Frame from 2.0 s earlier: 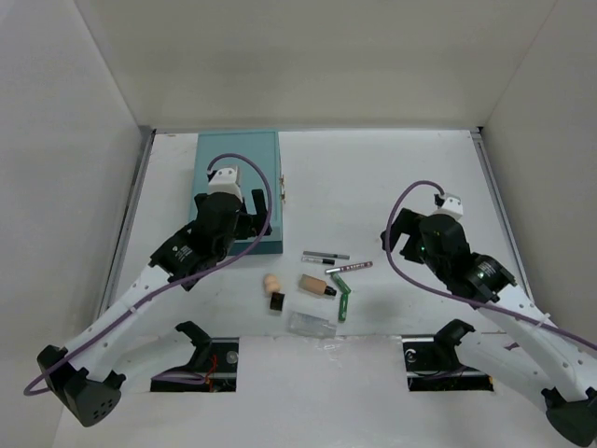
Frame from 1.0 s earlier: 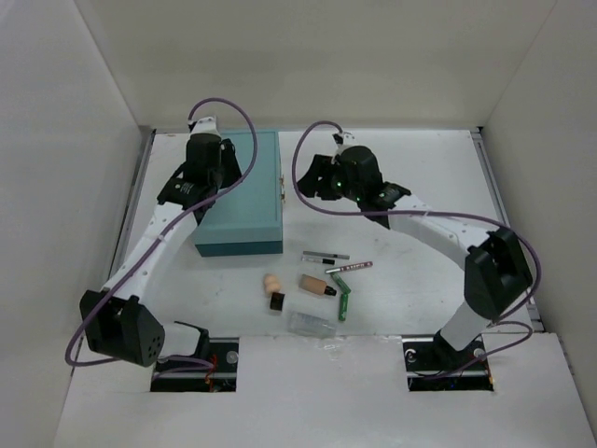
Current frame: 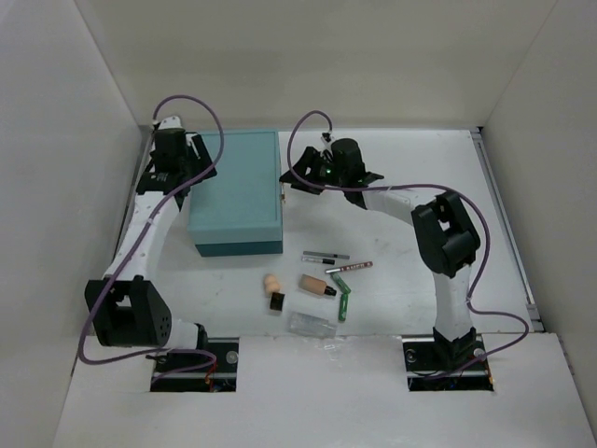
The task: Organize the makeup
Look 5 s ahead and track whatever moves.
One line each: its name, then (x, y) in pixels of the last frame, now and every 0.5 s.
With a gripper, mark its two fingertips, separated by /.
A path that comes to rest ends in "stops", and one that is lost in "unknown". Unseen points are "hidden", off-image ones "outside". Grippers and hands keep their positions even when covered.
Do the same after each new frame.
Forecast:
clear drawer with gold knob: (254, 186) (254, 186) (254, 186) (253, 186) (282, 186) (304, 186) stops
beige foundation bottle with black cap: (317, 286) (317, 286) (317, 286) (317, 286) (317, 286) (317, 286) (317, 286) (317, 286) (317, 286) hidden (304, 207)
robot's left gripper: (185, 175)/(209, 167) (193, 183)/(207, 177) (194, 180)/(203, 176) (194, 178)/(201, 175) (195, 177)/(202, 173) (195, 175)/(202, 172) (195, 175)/(202, 172) (189, 180)/(199, 175) (177, 181)/(214, 171) (176, 218)/(211, 204) (179, 218)/(215, 205)
robot's right gripper: (281, 179)/(292, 186) (280, 178)/(288, 184) (280, 177)/(285, 184) (280, 179)/(282, 183) (313, 178)/(315, 182) (333, 178)/(342, 186) (337, 199)/(361, 200) (316, 283)/(338, 267) (307, 288)/(322, 271) (307, 288)/(314, 280) (294, 221)/(304, 213)

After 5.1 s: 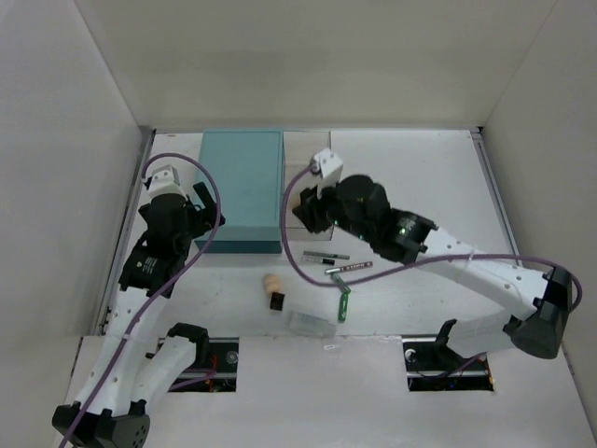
beige foundation bottle with black cap: (304, 207) (302, 195) (301, 199) (301, 199) (301, 199) (301, 199) (301, 199) hidden hidden (301, 199) (301, 199)
peach makeup sponge: (271, 283) (271, 283) (271, 283) (271, 283) hidden hidden hidden hidden (301, 223) stops
robot's left gripper: (179, 218)/(215, 205) (211, 221)/(248, 216) (228, 229)/(265, 229) (261, 261)/(296, 266) (258, 279)/(291, 282) (267, 284)/(281, 284) (298, 270)/(302, 272) (296, 199)/(314, 202) (281, 183)/(318, 190) (224, 215)/(262, 214) (214, 218)/(252, 216)
robot's right gripper: (294, 209)/(304, 201) (296, 194)/(307, 191) (292, 184)/(319, 180) (354, 175)/(387, 176) (364, 193)/(397, 195) (367, 196)/(399, 199) (368, 210)/(399, 213) (370, 213)/(401, 216) (333, 253)/(360, 236) (274, 312)/(288, 282) (268, 314)/(277, 287)

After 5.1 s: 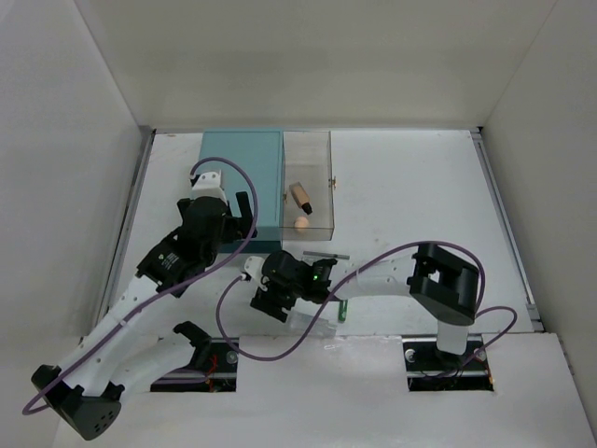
clear plastic bottle: (312, 325) (312, 325) (312, 325) (312, 325) (312, 325) hidden hidden hidden hidden hidden (301, 166)
robot's left gripper: (213, 218)/(251, 215) (209, 217)/(247, 213) (209, 220)/(247, 215) (218, 222)/(255, 220) (273, 247)/(305, 266) (311, 303)/(325, 339) (311, 313)/(321, 340) (317, 310)/(322, 324) (316, 209)/(328, 219) (299, 153)/(311, 156) (294, 149)/(318, 156)
robot's right gripper: (269, 313)/(277, 288) (273, 306)/(278, 290) (289, 194)/(302, 183) (299, 196)/(321, 184) (340, 188)/(370, 181) (360, 213)/(389, 211) (365, 216)/(393, 215) (369, 214)/(397, 214) (366, 218)/(394, 220) (356, 214)/(384, 217) (348, 205)/(375, 209)

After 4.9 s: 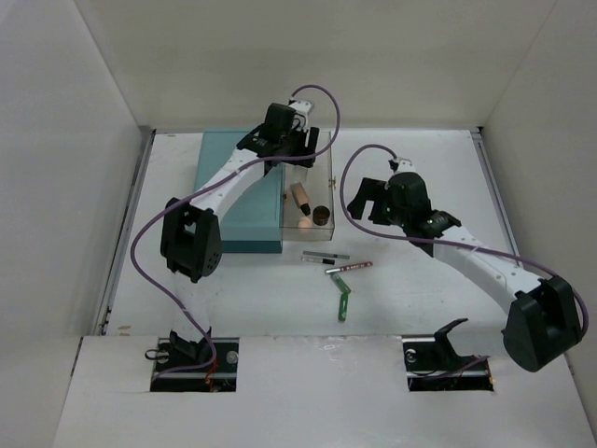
clear drawer with gold knob: (304, 186) (304, 186) (304, 186) (304, 186) (304, 186) (304, 186) (304, 186) (279, 185) (254, 183) stops
beige foundation bottle with black cap: (301, 199) (301, 199) (301, 199) (301, 199) (301, 199) (301, 199) (301, 199) (278, 199) hidden hidden hidden
peach makeup sponge: (304, 225) (306, 225) (307, 225) (307, 225) (309, 225) (310, 225) (310, 225) (285, 224) hidden hidden hidden
small dark brown jar: (321, 215) (321, 215) (321, 215) (321, 215) (321, 215) (321, 215) (321, 215) (296, 215) hidden hidden hidden
clear plastic bottle: (300, 165) (303, 168) (304, 167) (305, 167) (317, 165) (321, 164) (322, 163) (299, 163) hidden hidden hidden
robot's left gripper: (295, 153)/(314, 159) (275, 130)/(307, 138) (209, 144)/(244, 144) (165, 165)/(197, 153) (179, 171)/(202, 162) (195, 169)/(203, 166) (197, 165)/(200, 164) stops
robot's right gripper: (349, 206)/(377, 210) (344, 201)/(372, 205) (322, 177)/(338, 176) (285, 154)/(298, 153) (294, 143)/(310, 143) (333, 157)/(349, 158) (347, 184)/(353, 186) (313, 184)/(318, 185) (282, 181)/(287, 181) (282, 191)/(292, 192) (285, 185)/(293, 190)

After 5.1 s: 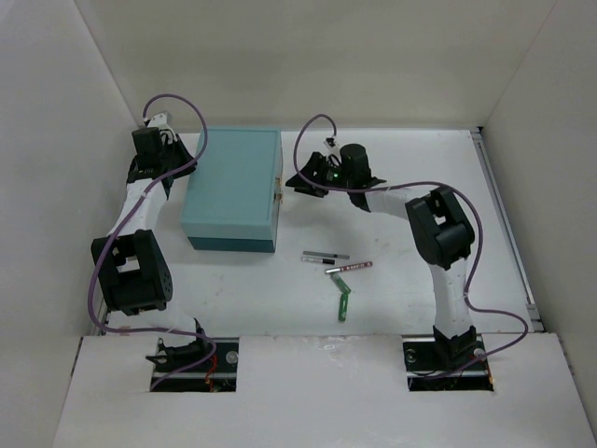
clear drawer with gold knob: (250, 199) (250, 199) (250, 199) (250, 199) (258, 199) (286, 201) (303, 201) stops
robot's left gripper: (194, 162)/(196, 162) (194, 162)/(196, 162) (194, 162)/(196, 162) (194, 162)/(196, 162) (194, 162)/(196, 162) (197, 163)/(199, 162) (197, 163)/(199, 162) (190, 170)/(218, 160) (191, 153)/(226, 147) (194, 192)/(230, 185) (183, 196)/(218, 186)
robot's right gripper: (286, 184)/(294, 190) (286, 196)/(294, 202) (279, 190)/(286, 197) (278, 195)/(283, 201) (281, 196)/(283, 200) (319, 195)/(321, 200) (335, 189)/(344, 198) (331, 202)/(356, 204) (330, 278)/(355, 269) (339, 280)/(345, 278) (322, 258)/(327, 255)

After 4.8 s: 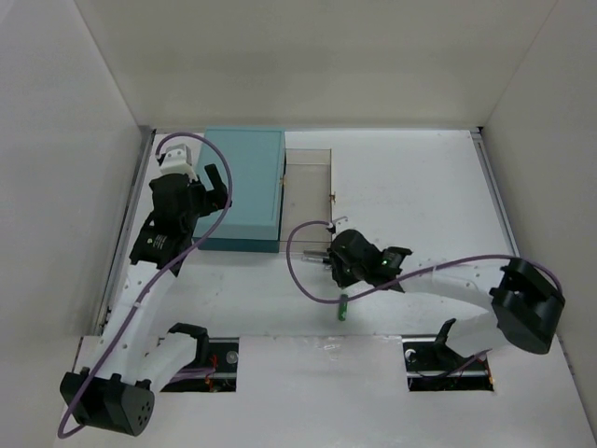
green lip balm tube: hidden (311, 207) (300, 226) (285, 234) hidden hidden hidden hidden hidden hidden hidden
red lip gloss with silver cap: (348, 264) (348, 263) (348, 263) (348, 263) (348, 263) (350, 268) (350, 233) (318, 224) (305, 224) stops
robot's left gripper: (187, 194)/(224, 185) (176, 197)/(211, 186) (174, 198)/(209, 186) (174, 198)/(209, 186) (172, 200)/(206, 186) (170, 200)/(204, 186) (172, 201)/(205, 188) (168, 202)/(201, 187) (170, 201)/(203, 187) (175, 201)/(208, 187) (175, 201)/(208, 188)
robot's right gripper: (334, 276)/(339, 273) (308, 209)/(313, 207) (305, 212)/(323, 208) (353, 241)/(372, 249) (357, 252)/(369, 261) (359, 257)/(362, 259) (366, 227)/(369, 229) (308, 199)/(311, 199) (312, 227)/(340, 222) (327, 308)/(355, 301) (342, 302)/(345, 301)

